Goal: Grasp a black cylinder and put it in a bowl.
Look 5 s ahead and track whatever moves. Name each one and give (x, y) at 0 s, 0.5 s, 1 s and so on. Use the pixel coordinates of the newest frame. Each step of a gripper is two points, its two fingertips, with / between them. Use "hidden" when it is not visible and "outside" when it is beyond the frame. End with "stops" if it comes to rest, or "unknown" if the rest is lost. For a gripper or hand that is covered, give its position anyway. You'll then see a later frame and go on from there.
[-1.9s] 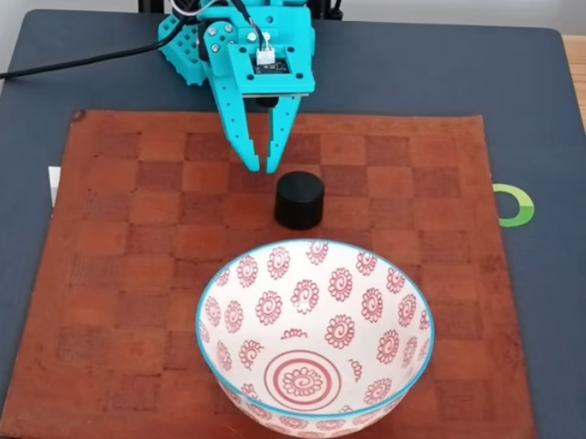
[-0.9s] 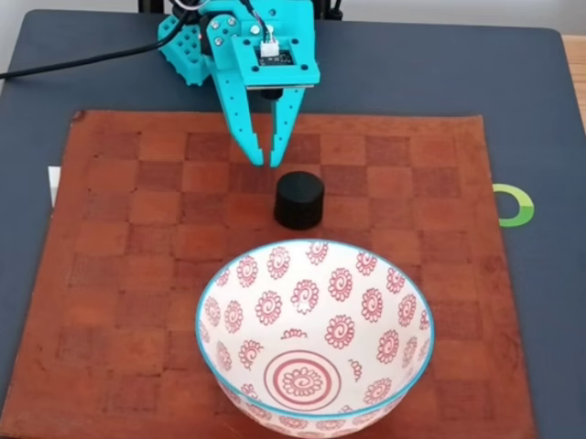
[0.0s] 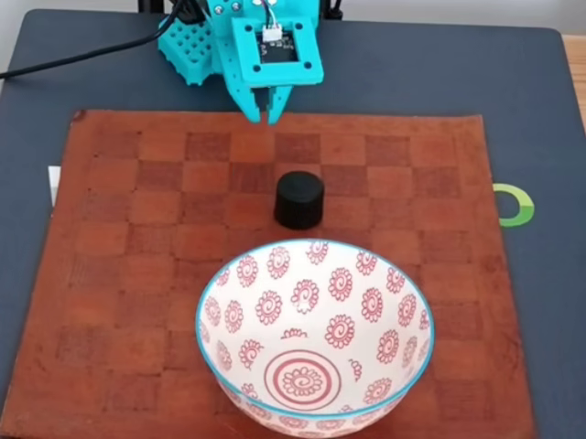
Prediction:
black cylinder: (299, 199) (299, 199) (299, 199) (299, 199) (299, 199) (299, 199) (305, 196) (307, 184) (293, 140) (280, 118) (272, 131)
turquoise gripper: (256, 122)/(271, 123) (220, 138)/(287, 130) (248, 164)/(322, 149) (271, 187)/(349, 167) (268, 200)/(344, 179) (268, 209)/(340, 189) (275, 210)/(337, 192) (281, 198)/(333, 181) (267, 155)/(321, 139) (252, 134)/(306, 119) (242, 147)/(300, 134)

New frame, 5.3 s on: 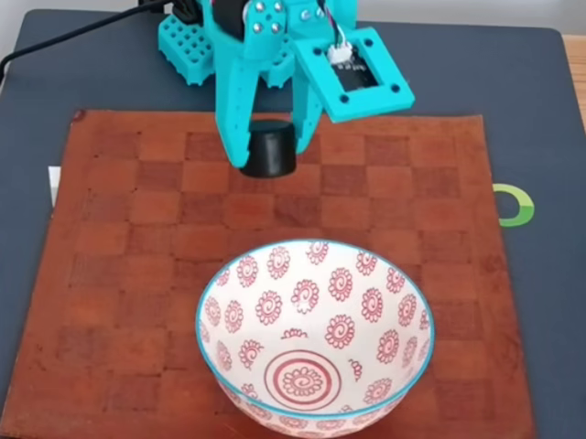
black cylinder: (269, 148) (285, 225) (310, 307) (311, 359) (310, 377) stops
turquoise gripper: (239, 166)/(299, 153) (255, 246)/(316, 230) (282, 328)/(342, 309) (265, 338)/(326, 319) (265, 257)/(308, 247) (281, 152)/(297, 153) (273, 121)/(288, 122) (267, 122)/(282, 125) (266, 138)/(280, 140) (265, 157)/(279, 159) (265, 167)/(278, 169)

